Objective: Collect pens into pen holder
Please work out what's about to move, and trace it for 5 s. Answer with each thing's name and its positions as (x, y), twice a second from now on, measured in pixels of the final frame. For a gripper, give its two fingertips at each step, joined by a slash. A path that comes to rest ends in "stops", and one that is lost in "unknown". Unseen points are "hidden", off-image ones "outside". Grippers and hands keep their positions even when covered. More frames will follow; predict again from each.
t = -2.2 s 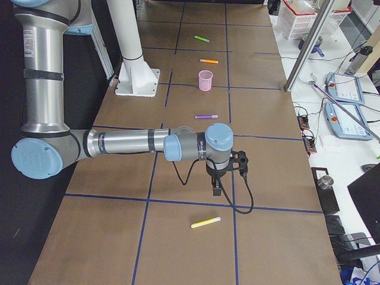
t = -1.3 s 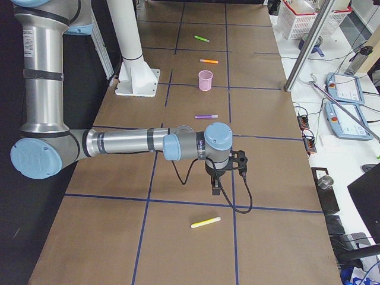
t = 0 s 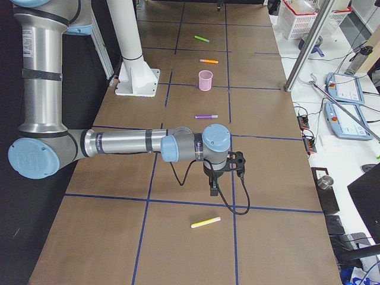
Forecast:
robot's left gripper: (221, 7)/(218, 12) (218, 19)/(213, 24) (215, 26)/(209, 30) (213, 29)/(207, 34) (210, 33)/(204, 37) (208, 36)/(202, 41) (208, 38)/(202, 42) (207, 39)/(202, 42) (205, 41)/(203, 42) (205, 41)/(204, 42) (209, 38)/(208, 39)
robot's right gripper: (213, 172)/(213, 192) (213, 172)/(214, 192) (210, 179)/(210, 199) (204, 202)/(206, 222) (198, 216)/(199, 237) stops

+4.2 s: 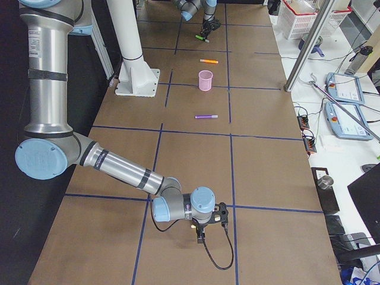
green highlighter pen: (202, 39) (207, 40) (211, 41) (215, 42) (215, 50) (215, 58) (215, 62) (214, 66) (213, 68) (212, 70) (211, 72)
robot's left gripper: (205, 41)/(204, 42) (206, 40)/(205, 41) (213, 38)/(212, 39) (218, 44)/(217, 44) (219, 50)/(217, 50) (218, 61)/(217, 61) (215, 66)/(213, 66) (217, 66)/(215, 66) (219, 67)/(217, 67) (217, 70)/(215, 70) (214, 72)/(212, 72)

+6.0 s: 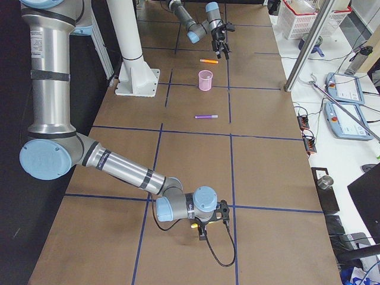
yellow highlighter pen: (205, 223) (205, 223) (205, 223) (207, 220) (214, 213) (222, 196) (235, 155) (248, 114) (250, 82) (242, 65) (233, 57)
robot's left gripper: (227, 61)/(220, 60) (236, 47)/(231, 48) (236, 45)/(232, 47) (237, 44)/(233, 46) (238, 42)/(234, 44) (237, 41)/(234, 42) (231, 38)/(227, 43) (219, 44)/(214, 50) (214, 51)/(208, 57) stops
robot's right gripper: (199, 214)/(201, 234) (198, 214)/(200, 234) (198, 214)/(200, 233) (199, 220)/(200, 227) (200, 220)/(201, 223) (219, 199)/(220, 202) (236, 164)/(237, 168) (246, 116)/(247, 120) (242, 81)/(243, 84) (234, 63)/(235, 66) (223, 53)/(223, 55)

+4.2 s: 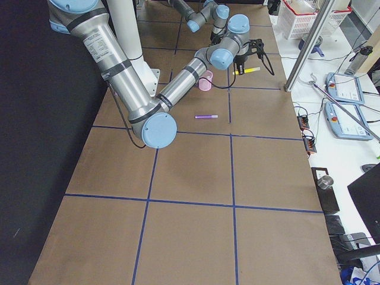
yellow highlighter pen: (247, 71) (238, 62) (229, 53) (222, 49) (220, 54) (217, 60) (214, 65) (212, 68) (211, 69) (210, 70) (208, 74)
robot's right gripper: (240, 72)/(240, 75) (229, 58)/(229, 61) (221, 51)/(221, 53) (217, 52)/(217, 54) (217, 60)/(217, 62) (216, 65)/(217, 67) (209, 68)/(210, 70) (209, 71)/(209, 73) stops

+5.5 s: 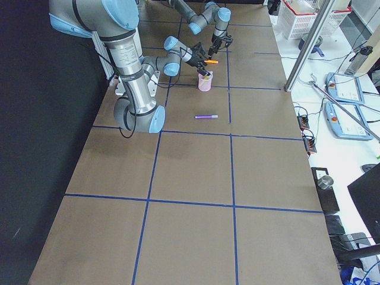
orange highlighter pen: (209, 61) (209, 61) (209, 61) (209, 61) (209, 61) (209, 61) (209, 61) (209, 61) (213, 56) (219, 47) (224, 42)
robot's left gripper: (215, 55)/(209, 60) (215, 55)/(210, 60) (215, 55)/(209, 60) (214, 56)/(208, 61) (212, 59)/(207, 64) (212, 60)/(207, 65) (210, 62)/(209, 64) (210, 63)/(209, 64) (215, 57)/(214, 58) (220, 47)/(219, 48) (225, 43)/(224, 44)
robot's right gripper: (207, 65)/(210, 74) (214, 56)/(217, 66) (224, 58)/(227, 68) (222, 74)/(225, 83) (220, 78)/(223, 88) (220, 77)/(223, 88) (220, 77)/(223, 87) (221, 77)/(224, 87) (221, 77)/(224, 87) (219, 88)/(221, 98) (213, 100)/(215, 110)

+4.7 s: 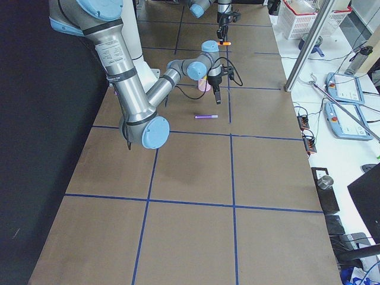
orange highlighter pen: (221, 43) (225, 41) (229, 38) (224, 43) (215, 51) (218, 53) (215, 58) (211, 63) (208, 68) (206, 73) (204, 77)
robot's left gripper: (222, 45)/(221, 46) (226, 42)/(225, 42) (232, 37)/(231, 37) (222, 48)/(221, 47) (216, 52)/(215, 51) (220, 54)/(219, 54) (216, 61)/(215, 62) (213, 64)/(211, 64) (210, 66)/(208, 66) (210, 66)/(207, 67) (214, 62)/(206, 62)
robot's right gripper: (216, 94)/(218, 104) (212, 104)/(214, 114) (211, 108)/(212, 119) stops

